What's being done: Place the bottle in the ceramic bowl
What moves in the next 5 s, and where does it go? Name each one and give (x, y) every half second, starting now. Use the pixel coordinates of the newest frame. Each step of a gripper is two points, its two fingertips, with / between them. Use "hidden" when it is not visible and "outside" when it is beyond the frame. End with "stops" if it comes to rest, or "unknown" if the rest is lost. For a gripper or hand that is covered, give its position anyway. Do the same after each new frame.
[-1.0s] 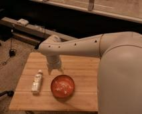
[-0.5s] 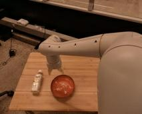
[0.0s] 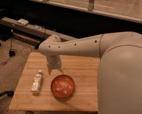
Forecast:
white labeled plastic bottle: (37, 83) (37, 83) (37, 83) (37, 83) (37, 83) (37, 83) (37, 83) (37, 83) (36, 83) (35, 83) (34, 83)
robot's right gripper: (50, 75)/(64, 74) (50, 75)/(64, 74) (50, 75)/(64, 74) (50, 75)/(64, 74) (43, 73)/(57, 71) (33, 70)/(46, 66) (27, 75)/(40, 71) (28, 79)/(41, 75) (30, 81)/(42, 78) (30, 82)/(42, 79) (30, 83)/(42, 79)

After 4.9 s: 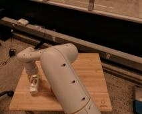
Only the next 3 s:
white labeled plastic bottle: (34, 83) (35, 83) (40, 81) (46, 80) (55, 82) (59, 82) (61, 82)
robot's right gripper: (30, 83)/(42, 79) (33, 83)/(40, 81) (38, 78)/(39, 78) (47, 78)/(48, 78) (55, 79)/(56, 79) (56, 80)/(65, 81) (55, 79)/(70, 80)

